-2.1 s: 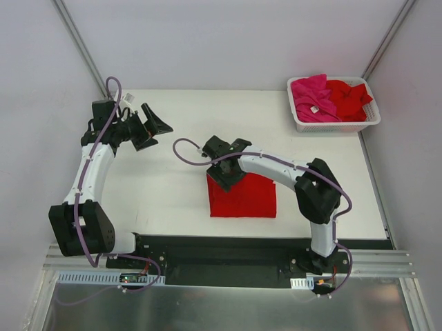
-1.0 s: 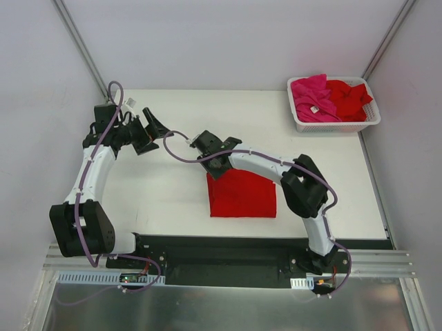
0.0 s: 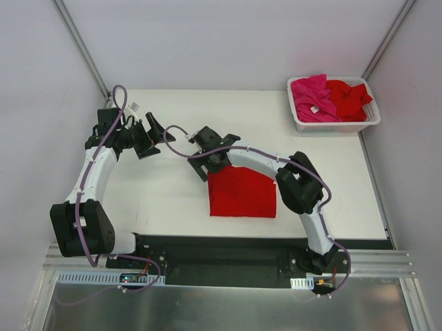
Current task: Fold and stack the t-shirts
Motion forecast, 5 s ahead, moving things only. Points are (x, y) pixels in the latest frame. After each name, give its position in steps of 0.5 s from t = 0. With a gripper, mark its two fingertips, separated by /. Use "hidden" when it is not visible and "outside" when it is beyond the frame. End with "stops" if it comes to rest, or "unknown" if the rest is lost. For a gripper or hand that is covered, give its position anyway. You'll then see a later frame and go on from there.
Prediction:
folded red t-shirt: (242, 192) (242, 192) (242, 192) (250, 193) (277, 193) (296, 192) (296, 192) (304, 194) (322, 196) (340, 202) (352, 207)
robot's left gripper: (160, 149)/(175, 137) (161, 148)/(176, 137) (163, 152)/(178, 142) (163, 154)/(178, 143) (163, 153)/(178, 143) (163, 154)/(178, 145) (163, 155)/(178, 145) (165, 155)/(180, 146) (165, 155)/(181, 146) stops
robot's right gripper: (204, 178)/(221, 165) (228, 172)/(248, 162) (225, 197)/(243, 187) (231, 202)/(251, 192) (268, 191)/(289, 185) (283, 183)/(306, 179) (276, 175)/(300, 180) (278, 190)/(300, 196) (304, 188)/(322, 204) (325, 194)/(337, 214) (341, 198)/(350, 219)

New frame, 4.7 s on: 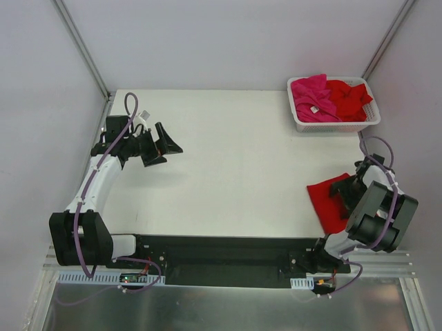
robot's left gripper: (167, 158)/(182, 149) (168, 159)/(183, 149) (168, 159)/(183, 150) (168, 159)/(183, 150) (168, 160)/(183, 151) (167, 162)/(183, 153) (167, 164)/(183, 155) (167, 164)/(183, 155) (167, 164)/(183, 155) (166, 163)/(183, 155) (173, 161)/(188, 155)
robot's right gripper: (332, 197)/(342, 217) (342, 196)/(351, 217) (343, 189)/(351, 210) (341, 185)/(350, 205) (345, 179)/(356, 199) (342, 184)/(357, 202) (340, 188)/(354, 206) (339, 189)/(354, 207) (339, 192)/(353, 211) (346, 152)/(365, 170) (249, 119)/(266, 117)

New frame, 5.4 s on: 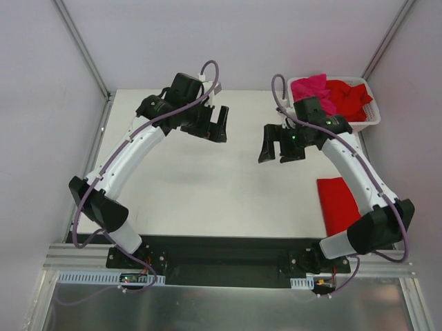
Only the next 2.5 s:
robot's right gripper: (259, 161)/(280, 161) (267, 161)/(289, 160) (264, 157)/(285, 156) (262, 154)/(282, 153) (264, 154)/(285, 153) (268, 157)/(290, 156)

